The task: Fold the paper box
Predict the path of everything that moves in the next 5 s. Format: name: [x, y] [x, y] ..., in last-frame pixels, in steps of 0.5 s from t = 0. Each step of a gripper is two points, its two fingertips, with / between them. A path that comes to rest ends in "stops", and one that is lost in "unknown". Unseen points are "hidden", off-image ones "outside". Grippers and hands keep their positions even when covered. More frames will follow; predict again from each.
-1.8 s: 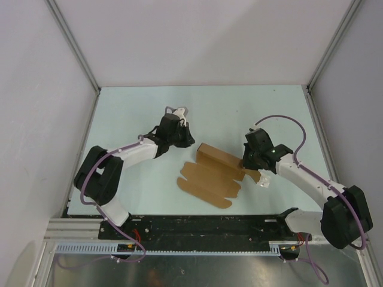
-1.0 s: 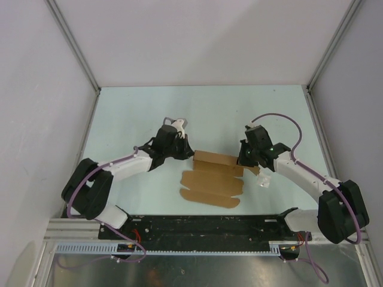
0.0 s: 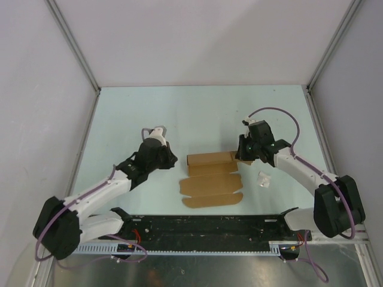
robot's left gripper: [177, 158]/[177, 158] [194, 137]/[194, 137] [202, 149]/[202, 149] [200, 158]/[200, 158] stops
robot's right gripper: [236, 157]/[238, 157] [243, 160]/[244, 160] [244, 160]/[244, 160] [245, 164]/[245, 164] [242, 167]/[242, 167] [238, 165]/[238, 165] [233, 163]/[234, 163] [229, 164]/[230, 164] [227, 166]/[227, 166] [226, 167]/[226, 167] [238, 160]/[239, 160]

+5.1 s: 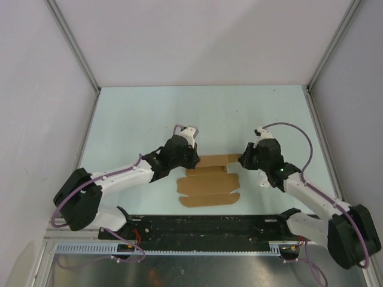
robot's left gripper: [199, 159]/[199, 159] [199, 159]/[199, 159] [199, 160]/[199, 160] [199, 160]/[199, 160] [198, 160]/[198, 160] [198, 160]/[198, 160] [197, 161]/[197, 161] [195, 163]/[195, 163] [193, 164]/[193, 164] [193, 163]/[193, 163] [192, 162]/[192, 162]
robot's right gripper: [239, 159]/[240, 159] [242, 154]/[252, 152] [244, 159]/[252, 156] [244, 160]/[249, 158] [242, 161]/[243, 160] [237, 162]/[237, 162] [237, 161]/[237, 161] [232, 154]/[232, 154] [226, 150]/[227, 150] [224, 152]/[228, 149] [228, 152]/[229, 151]

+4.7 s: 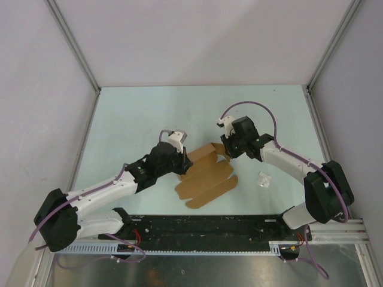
robot's left gripper: [192, 163]/[192, 163] [193, 164]/[193, 164] [208, 178]/[208, 178] [221, 172]/[221, 172] [224, 174]/[224, 174] [224, 176]/[224, 176] [225, 175]/[225, 175] [221, 167]/[221, 167] [192, 147]/[192, 147] [195, 157]/[195, 157] [196, 160]/[196, 160]
robot's right gripper: [227, 152]/[228, 151] [228, 149]/[228, 149] [228, 150]/[228, 150] [228, 153]/[228, 153] [229, 154]/[229, 154] [228, 155]/[228, 155] [227, 158]/[227, 158] [228, 158]/[228, 158] [227, 159]/[227, 159] [225, 160]/[225, 160] [218, 164]/[221, 163]

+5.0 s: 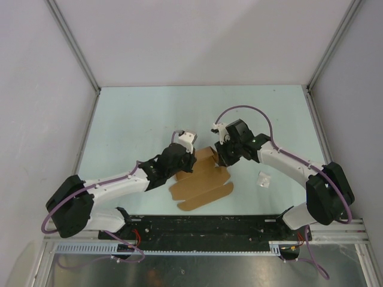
robot's left gripper: [196, 159]/[196, 159] [195, 161]/[195, 161] [195, 161]/[195, 161] [194, 161]/[194, 161] [194, 162]/[194, 162] [194, 162]/[194, 162] [194, 161]/[194, 161] [194, 161]/[194, 161] [194, 158]/[194, 158] [186, 145]/[186, 145] [186, 149]/[186, 149]
robot's right gripper: [219, 164]/[221, 163] [213, 165]/[216, 162] [208, 165]/[210, 163] [202, 168]/[206, 165] [203, 165]/[207, 161] [216, 155]/[221, 150] [215, 160]/[222, 154] [209, 162]/[216, 154] [207, 163]/[214, 155] stops

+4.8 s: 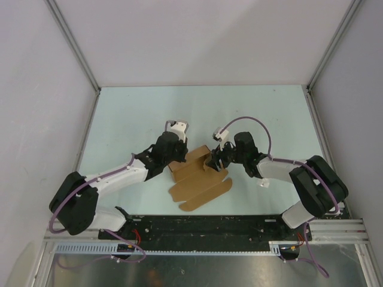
robot's left gripper: [187, 150]/[187, 150] [186, 149]/[186, 149] [189, 150]/[189, 150] [189, 151]/[189, 151] [189, 151]/[189, 151] [185, 150]/[185, 150] [192, 158]/[192, 158] [191, 166]/[191, 166] [191, 167]/[191, 167] [191, 166]/[191, 166] [195, 160]/[204, 166]
robot's right gripper: [206, 163]/[213, 155] [205, 161]/[210, 155] [204, 159]/[207, 155] [201, 156]/[202, 155] [202, 156]/[202, 156] [205, 159]/[209, 154] [218, 152]/[219, 152] [231, 146]/[231, 146] [237, 147]/[246, 146] [238, 155]/[245, 157] [240, 162]/[248, 164]

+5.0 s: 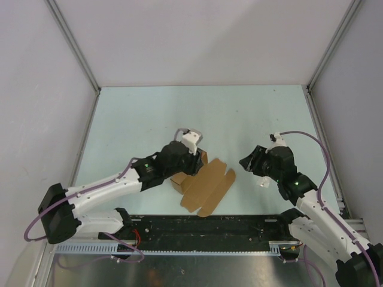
brown cardboard box: [202, 181] [202, 181] [202, 181] [202, 181] [204, 179] [202, 176] [200, 172] [204, 169] [208, 171] [211, 171] [211, 171]
robot's left gripper: [195, 159]/[203, 163] [189, 162]/[199, 170] [185, 161]/[194, 170] [186, 162]/[191, 167] [187, 160]/[188, 162] [180, 152]/[180, 152] [182, 166]/[182, 166] [192, 167]/[192, 167] [197, 169]/[197, 169] [202, 169]/[202, 169] [202, 172]/[205, 172]
robot's right gripper: [241, 161]/[248, 163] [239, 163]/[246, 165] [239, 166]/[246, 167] [239, 167]/[246, 169] [239, 167]/[246, 168] [242, 163]/[249, 165] [251, 150]/[259, 152] [251, 157]/[258, 159] [239, 167]/[240, 167] [224, 170]/[224, 170] [222, 169]/[223, 169]

